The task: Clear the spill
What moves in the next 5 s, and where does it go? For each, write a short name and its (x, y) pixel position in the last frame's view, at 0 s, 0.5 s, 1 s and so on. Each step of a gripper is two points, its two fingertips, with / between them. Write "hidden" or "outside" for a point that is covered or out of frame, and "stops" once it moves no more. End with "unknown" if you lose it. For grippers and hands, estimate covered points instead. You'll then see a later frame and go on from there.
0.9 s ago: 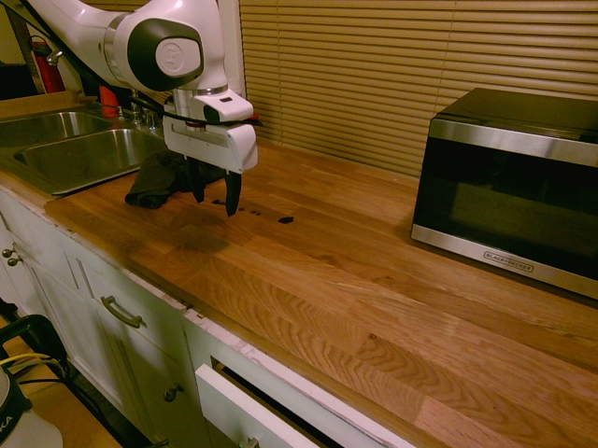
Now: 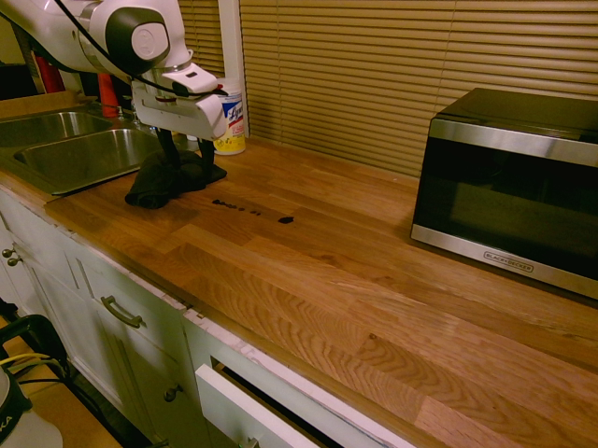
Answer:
dark cloth: (173, 177) (173, 177) (173, 177) (173, 177) (173, 177) (174, 176) (183, 178) (192, 179) (215, 183) (245, 192) (275, 203)
robot gripper: (177, 169)/(207, 178) (156, 152)/(187, 160) (144, 153)/(175, 159) (137, 162)/(168, 165) (144, 169)/(176, 173) (152, 171)/(171, 174) (167, 172)/(184, 176) (183, 173)/(198, 178) (208, 176)/(223, 182) (239, 184)/(254, 190) (270, 194)/(285, 200)

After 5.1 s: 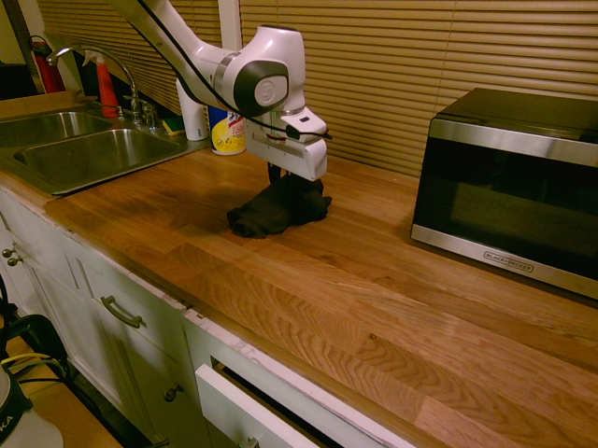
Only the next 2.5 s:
dark cloth: (280, 205) (277, 204) (240, 191) (210, 184) (187, 177) (175, 173)
robot gripper: (277, 196)/(292, 203) (267, 192)/(282, 199) (222, 181)/(237, 186) (192, 175)/(207, 178) (168, 167)/(184, 170) (155, 161)/(171, 163)

